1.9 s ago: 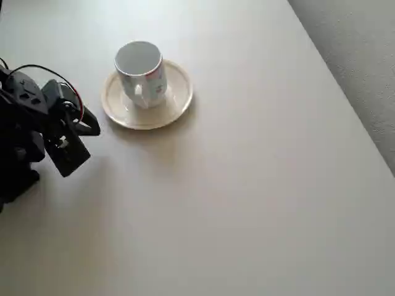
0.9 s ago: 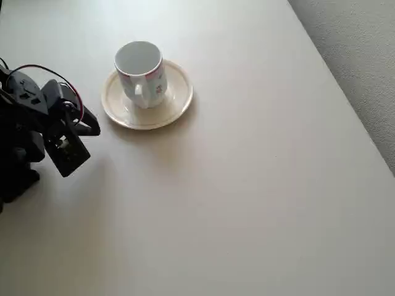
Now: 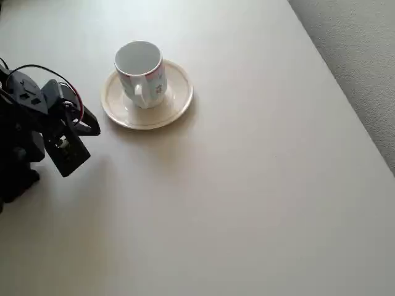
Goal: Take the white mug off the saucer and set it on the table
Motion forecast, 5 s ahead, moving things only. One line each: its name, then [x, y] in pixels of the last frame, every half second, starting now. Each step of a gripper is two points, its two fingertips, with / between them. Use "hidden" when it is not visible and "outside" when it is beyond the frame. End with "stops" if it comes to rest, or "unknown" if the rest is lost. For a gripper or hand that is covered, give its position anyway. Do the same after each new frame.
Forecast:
white mug: [142, 75] [142, 75] [142, 75] [142, 75] [142, 75] [142, 73] [141, 69] [145, 78] [144, 116] [142, 149] [143, 146]
black gripper: [98, 134]/[100, 131] [100, 104]/[109, 96] [102, 73]/[118, 60] [112, 88]/[131, 69] [123, 96]/[140, 76] [128, 97]/[138, 84] [123, 88]/[131, 80] [123, 96]/[132, 88] [124, 133]/[133, 125] [122, 166]/[134, 153] [116, 163]/[131, 146]

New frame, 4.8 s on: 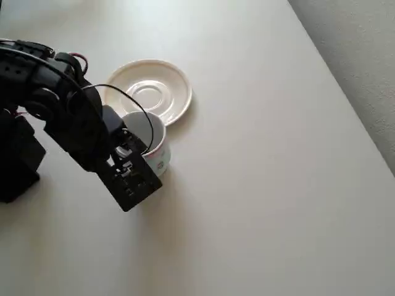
black gripper: [118, 167]/[136, 147] [112, 157]/[123, 143] [105, 146]/[110, 139] [101, 140]/[103, 136] stops

